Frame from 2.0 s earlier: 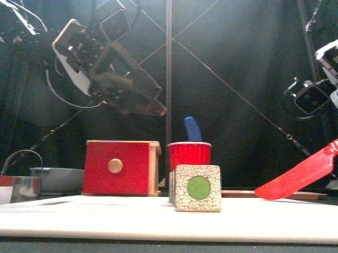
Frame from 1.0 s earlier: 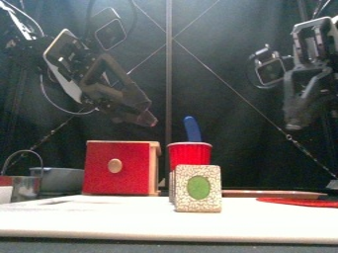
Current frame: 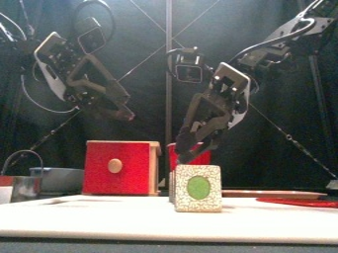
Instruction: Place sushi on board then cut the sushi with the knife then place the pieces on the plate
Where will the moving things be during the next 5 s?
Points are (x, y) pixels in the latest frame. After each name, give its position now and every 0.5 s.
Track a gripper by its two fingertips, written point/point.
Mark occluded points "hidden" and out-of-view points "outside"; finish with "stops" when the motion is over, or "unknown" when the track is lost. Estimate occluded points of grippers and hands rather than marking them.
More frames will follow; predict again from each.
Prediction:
sushi piece with green centre: (184, 187) (184, 187) (218, 169) (250, 157) (238, 180) (230, 185) stops
sushi piece with red centre: (189, 187) (189, 187) (189, 187) (189, 187) (189, 187) (189, 187) (189, 187) (189, 187) (189, 187) (200, 182) (245, 163)
robot's left gripper: (125, 107)/(116, 88) (123, 110)/(114, 91) (118, 115)/(110, 97) (119, 115)/(110, 97) (117, 117)/(108, 100) (112, 122)/(103, 105) (118, 116)/(109, 98) (141, 110)/(137, 90) (126, 111)/(119, 90) (118, 113)/(111, 92) (115, 116)/(107, 96)
robot's right gripper: (184, 137)/(185, 151) (187, 159)/(190, 169) (185, 155)/(188, 162) (250, 141)/(255, 147) (232, 176)/(244, 180) (220, 176)/(239, 180) (235, 150)/(252, 155) (247, 102)/(244, 123) (189, 136)/(189, 150) (190, 159)/(191, 167) (252, 141)/(255, 149)

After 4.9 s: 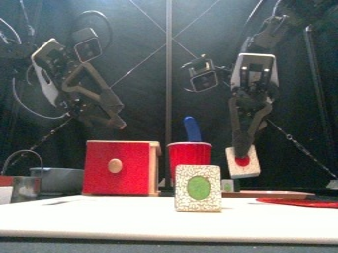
sushi piece with red centre: (243, 162) (252, 169) (243, 184) (249, 185) stops
sushi piece with red centre: hidden hidden hidden hidden hidden hidden hidden hidden (215, 157) (239, 171) (262, 185)
robot's left gripper: (116, 115)/(109, 95) (114, 117)/(107, 97) (106, 125)/(97, 107) (106, 125)/(97, 107) (119, 111)/(112, 91) (121, 110)/(114, 89) (119, 84)/(107, 61) (100, 64)/(84, 41) (98, 68)/(82, 46) (95, 73)/(79, 51) (92, 78)/(76, 57)
robot's right gripper: (240, 139)/(241, 148) (247, 160)/(258, 163) (236, 173)/(249, 176) (246, 165)/(264, 168) (220, 117)/(223, 135) (201, 136)/(203, 151) (194, 151)/(197, 163) (191, 157)/(197, 167) (217, 136)/(222, 141) (266, 158)/(277, 160) (254, 172)/(270, 173)

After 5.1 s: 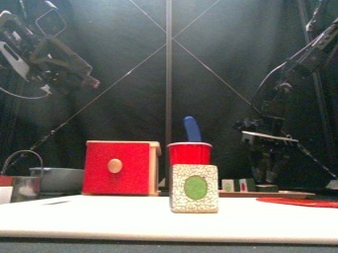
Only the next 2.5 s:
sushi piece with green centre: (194, 189) (194, 189) (195, 188) (218, 184) (255, 178) (286, 172)
robot's left gripper: (92, 78)/(76, 57) (93, 78)/(78, 57) (93, 81)/(80, 59) (92, 84)/(79, 62) (88, 90)/(74, 69) (86, 93)/(73, 73)
robot's right gripper: (255, 173)/(272, 173) (219, 115)/(221, 133) (191, 134)/(194, 150) (211, 136)/(213, 142) (267, 145)/(279, 146) (273, 170)/(287, 171)

